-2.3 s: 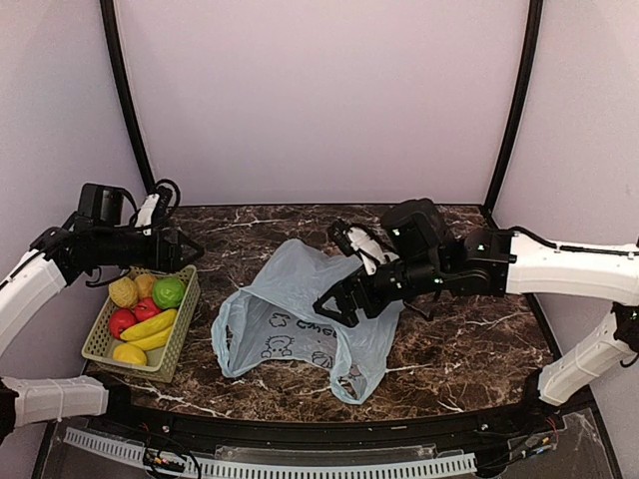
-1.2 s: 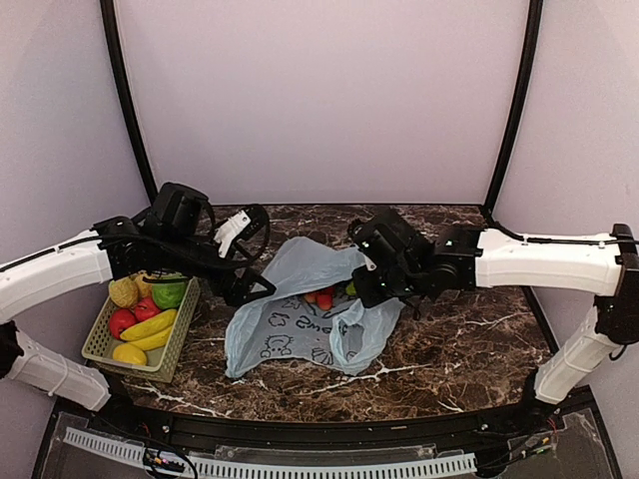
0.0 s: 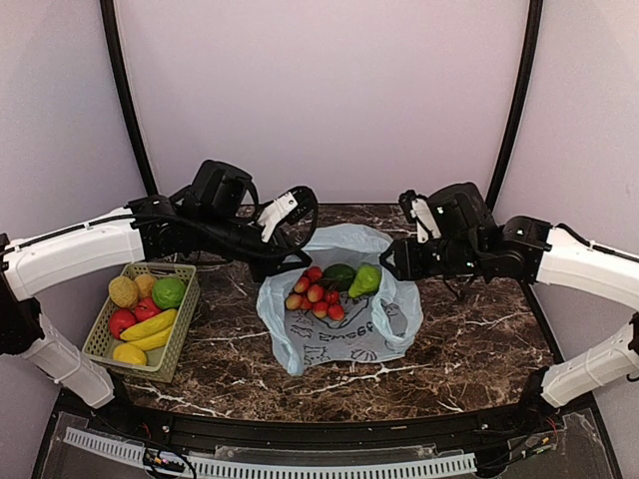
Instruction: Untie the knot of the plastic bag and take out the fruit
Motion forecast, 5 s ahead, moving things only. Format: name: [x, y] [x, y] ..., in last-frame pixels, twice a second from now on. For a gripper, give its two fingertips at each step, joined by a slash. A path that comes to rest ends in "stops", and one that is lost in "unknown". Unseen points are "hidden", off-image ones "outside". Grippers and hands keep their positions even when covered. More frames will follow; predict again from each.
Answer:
light blue plastic bag: [339, 297] [343, 306] [340, 309] [339, 307] [339, 306] [338, 307] [337, 307] [338, 303] [339, 300] [336, 294] [319, 297]
robot's left gripper: [308, 261]/[309, 262] [308, 279]/[308, 280] [305, 271]/[305, 272] [306, 272]/[306, 273] [308, 276]/[308, 277] [309, 278]/[310, 279] [309, 278]/[310, 279] [309, 279]/[310, 279] [309, 278]/[309, 279] [298, 268]/[299, 268] [286, 257]/[287, 258]
robot's right gripper: [381, 259]/[401, 256] [348, 291]/[363, 282] [319, 334]/[332, 326] [323, 327]/[338, 322] [308, 305]/[336, 305] [312, 305]/[340, 306] [327, 310]/[348, 310] [332, 317]/[346, 317] [330, 310]/[334, 309] [324, 297]/[327, 297] [327, 285]/[335, 282]

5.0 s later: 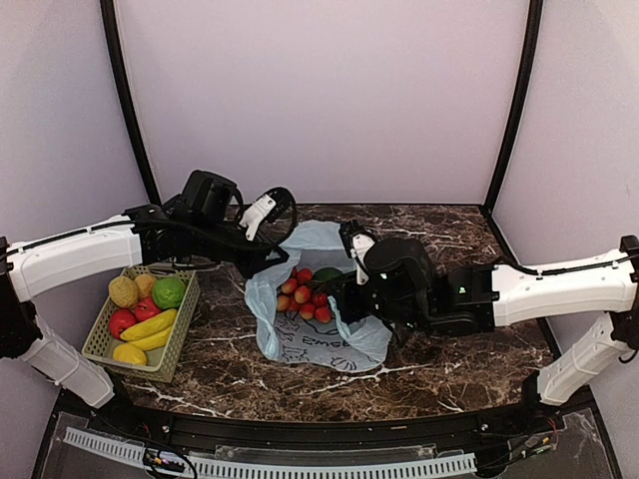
light blue plastic bag: [318, 297] [321, 297] [321, 296] [319, 295] [318, 291] [319, 290] [321, 291] [315, 297] [305, 300] [305, 309] [308, 313]
bunch of red lychees: [304, 296] [304, 296] [304, 296] [304, 294] [303, 293] [302, 295] [299, 303] [295, 310] [289, 306] [281, 323] [275, 324]
robot's left gripper: [286, 257]/[287, 258] [290, 261]/[291, 262] [292, 263]/[292, 263] [293, 265]/[294, 266] [293, 265]/[294, 266] [293, 265]/[294, 266] [289, 265]/[290, 266] [283, 266]/[284, 266] [285, 269]/[286, 270] [298, 268]/[298, 268] [298, 269]/[299, 269]
robot's right gripper: [327, 284]/[334, 282] [319, 306]/[333, 303] [316, 307]/[337, 303] [312, 312]/[333, 308] [310, 310]/[325, 306] [306, 302]/[318, 298] [293, 310]/[304, 304] [304, 294]/[316, 288] [299, 280]/[311, 272] [265, 302]/[275, 293] [262, 299]/[271, 289]

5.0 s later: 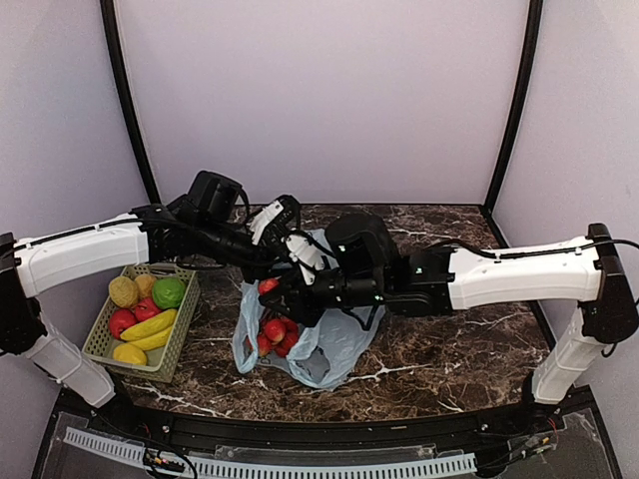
light blue plastic bag: [308, 313] [314, 301] [313, 313] [311, 331] stops
bunch of red lychees: [275, 325] [292, 290] [289, 260] [289, 264] [296, 282] [290, 281] [292, 277] [291, 286] [273, 284] [189, 268] [142, 304]
robot's left gripper: [299, 269]/[299, 269] [288, 266]/[289, 268] [268, 229]/[280, 244] [243, 200]/[251, 224] [292, 231]/[290, 260] [305, 237]/[306, 257] [311, 248]/[311, 258] [312, 251]/[312, 254] [297, 243]/[298, 246] [197, 218]/[199, 219] [137, 269]/[139, 269]
robot's right gripper: [262, 299]/[271, 289] [276, 252]/[285, 241] [301, 214]/[311, 205] [301, 224]/[309, 213] [292, 239]/[298, 228] [291, 241]/[297, 229] [290, 239]/[297, 228] [293, 233]/[301, 223] [319, 209]/[348, 186] [361, 213]/[396, 206] [384, 218]/[418, 214]

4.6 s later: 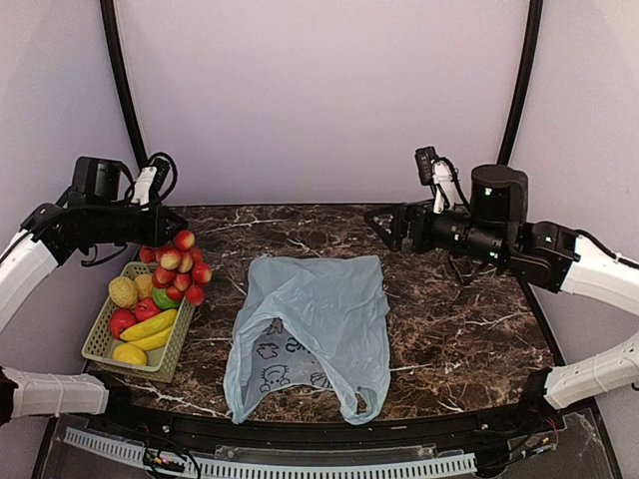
light blue plastic bag: [310, 333] [310, 333] [310, 333] [310, 333] [310, 333] [310, 333] [310, 333] [310, 333] [311, 333] [312, 330] [320, 324]
bunch of red lychees: [176, 265] [135, 312] [135, 326] [139, 335] stops
robot's left gripper: [183, 224]/[185, 224] [135, 275]/[138, 274] [135, 299]/[138, 298] [130, 302]/[141, 299] [113, 287]/[143, 280] [161, 251]/[181, 252] [221, 307]/[238, 318] [238, 320]/[255, 333] [252, 326]/[255, 328] [257, 319]/[258, 319] [267, 311]/[267, 312]
robot's right gripper: [366, 215]/[401, 209] [384, 219]/[418, 216] [387, 220]/[422, 217] [389, 219]/[423, 217] [388, 220]/[422, 217] [370, 265]/[396, 248] [341, 322]/[372, 301] [317, 350]/[355, 324] [307, 349]/[346, 322] [301, 344]/[341, 317] [351, 290]/[395, 277]

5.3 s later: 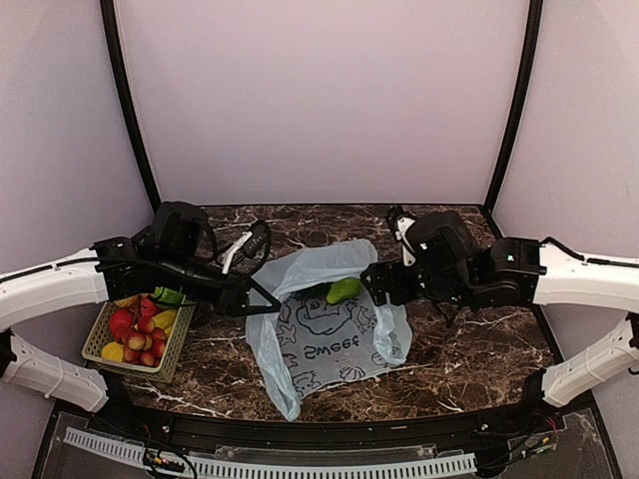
light blue plastic bag: [326, 321] [328, 320] [329, 319] [330, 321] [342, 333] [349, 343] [347, 345] [348, 346] [352, 345] [363, 341] [367, 339]
robot's left gripper: [279, 307]/[279, 307] [291, 286]/[292, 286] [288, 292]/[289, 292] [287, 290]/[288, 290] [309, 312]/[309, 313] [325, 308]/[329, 327] [269, 277]/[292, 278] [286, 312]/[296, 312] [303, 322]/[308, 322] [312, 330]/[315, 330] [311, 332]/[314, 332]
robot's right gripper: [362, 277]/[402, 266] [330, 321]/[341, 306] [310, 349]/[315, 342] [311, 357]/[317, 349] [333, 319]/[354, 309] [335, 330]/[362, 319] [330, 330]/[361, 320] [326, 327]/[358, 320] [320, 324]/[352, 317] [311, 335]/[342, 328] [306, 341]/[330, 335]

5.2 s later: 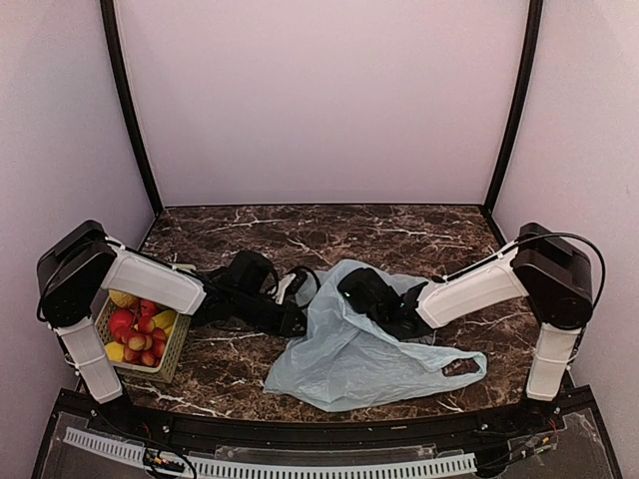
light blue plastic bag: [366, 339] [362, 336] [362, 336] [348, 337] [328, 318] [324, 323] [306, 316] [293, 304] [297, 306] [304, 310] [304, 310]
dark green avocado: hidden hidden hidden hidden [387, 320] [381, 351] [375, 381] [379, 398] [368, 348] [351, 289] [326, 267]
light green pear: hidden hidden hidden hidden hidden [316, 302] [308, 289] [289, 274] hidden hidden hidden
robot's left gripper: [311, 332]/[314, 332] [275, 297]/[293, 302] [280, 328]/[299, 343] [298, 334]/[298, 335] [254, 308]/[255, 309] [260, 303]/[261, 303] [253, 279]/[253, 279] [229, 268]/[230, 268] [244, 285]/[248, 285] [207, 244]/[232, 253] [287, 264]/[303, 287]
robot's right gripper: [306, 340]/[328, 335] [313, 329]/[335, 325] [313, 326]/[335, 322] [327, 322]/[349, 319] [369, 308]/[389, 305] [360, 340]/[369, 330] [345, 389]/[353, 376] [354, 405]/[365, 392] [336, 355]/[346, 341] [328, 273]/[346, 265] [301, 247]/[322, 242]

